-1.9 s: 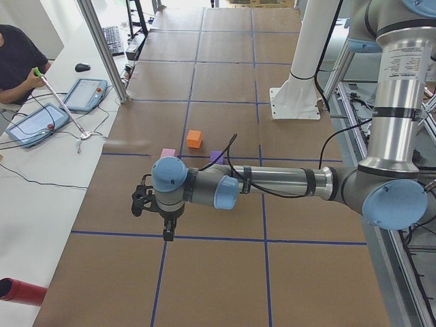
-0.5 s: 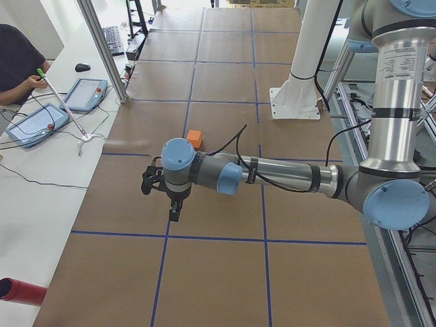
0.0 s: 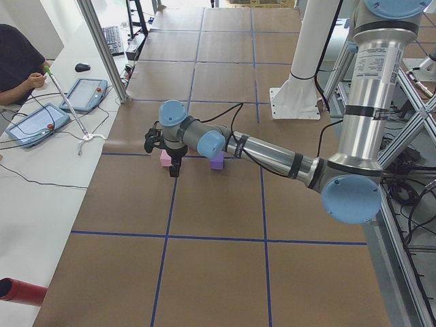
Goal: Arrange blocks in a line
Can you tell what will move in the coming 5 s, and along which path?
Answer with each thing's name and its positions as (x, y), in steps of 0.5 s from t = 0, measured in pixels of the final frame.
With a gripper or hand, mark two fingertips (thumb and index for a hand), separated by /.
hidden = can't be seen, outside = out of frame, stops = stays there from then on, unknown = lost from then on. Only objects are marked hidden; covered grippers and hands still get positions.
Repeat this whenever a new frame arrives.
orange cube: hidden (194, 139) (194, 139) (194, 139) (194, 139) (194, 139) (193, 138) (190, 137) (186, 136) (188, 144) (189, 153)
person's hand: (43, 75)/(46, 78) (39, 73)/(44, 79) (37, 72)/(44, 78) stops
robot's left gripper: (176, 177)/(181, 158) (177, 148)/(182, 132) (187, 135)/(192, 122) (190, 141)/(194, 128) (192, 143)/(197, 130) (191, 145)/(196, 132) (193, 146)/(197, 136) (190, 140)/(193, 132) (185, 141)/(188, 132) (189, 153)/(192, 144) (190, 161)/(192, 152)

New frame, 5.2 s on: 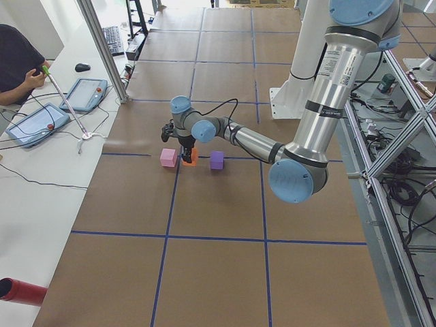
robot's left gripper: (189, 163)/(192, 154) (191, 165)/(194, 156) (191, 166)/(194, 157) (192, 166)/(195, 158) (192, 167)/(195, 158) (191, 168)/(195, 156) (190, 168)/(194, 153) (185, 163)/(190, 148) (184, 155)/(188, 141) (180, 144)/(184, 129) (161, 163)/(168, 146)

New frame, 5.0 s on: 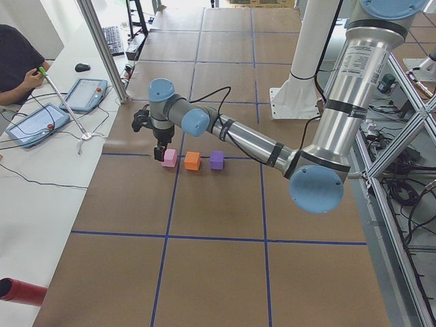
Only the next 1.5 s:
person's hand: (36, 69)/(43, 75) (39, 73)/(44, 78) (43, 77)/(46, 80) (45, 76)/(49, 79)
robot's left gripper: (162, 160)/(169, 143) (151, 205)/(160, 183) (151, 230)/(158, 205) (160, 239)/(166, 214)

